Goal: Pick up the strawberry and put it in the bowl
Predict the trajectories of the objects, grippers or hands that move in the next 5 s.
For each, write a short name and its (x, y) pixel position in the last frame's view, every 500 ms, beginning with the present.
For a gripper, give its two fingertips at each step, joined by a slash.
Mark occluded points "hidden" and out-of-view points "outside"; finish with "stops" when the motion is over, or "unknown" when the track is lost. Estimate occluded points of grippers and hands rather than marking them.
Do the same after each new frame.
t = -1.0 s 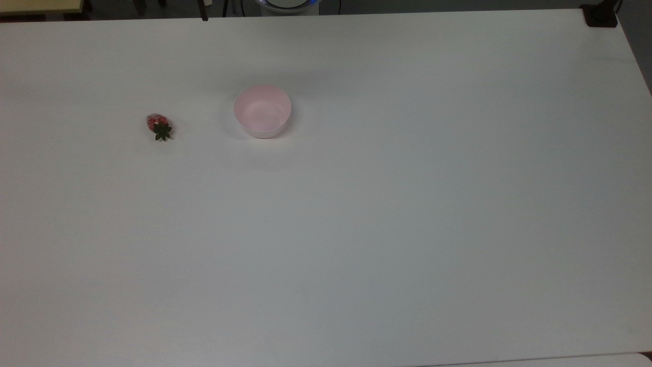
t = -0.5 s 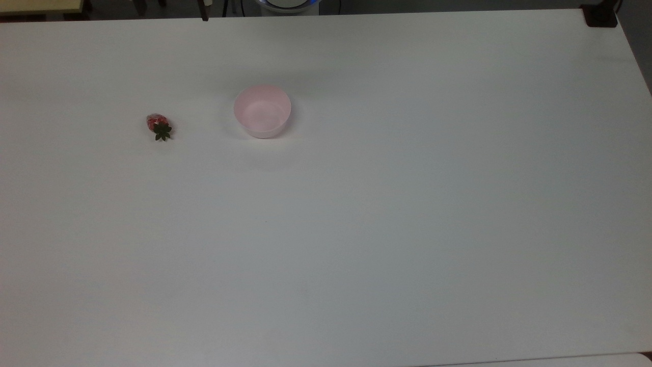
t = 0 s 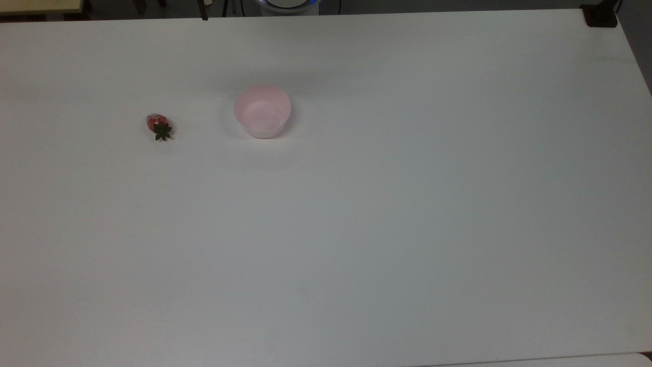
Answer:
red strawberry with green leaves: (159, 126) (159, 126) (159, 126) (159, 126) (159, 126) (159, 126) (159, 126) (159, 126) (159, 126) (169, 120) (226, 98)
black two-finger gripper: (142, 15)/(205, 19) (144, 14)/(207, 18) (143, 12)/(207, 15) (143, 11)/(207, 14) (129, 14)/(194, 8) (133, 51)/(189, 39) (131, 94)/(182, 83) (131, 124)/(178, 116) (147, 128)/(169, 123) (158, 122)/(180, 117) (214, 99)/(237, 93)

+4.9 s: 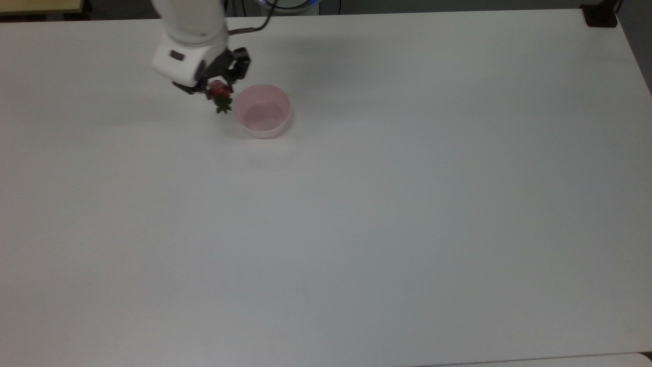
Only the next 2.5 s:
red strawberry with green leaves: (220, 96) (265, 110) (270, 118) (274, 115) stops
black two-finger gripper: (209, 98)/(231, 92) (253, 110)/(275, 105) (240, 113)/(286, 104) (218, 75)/(273, 77) outside outside

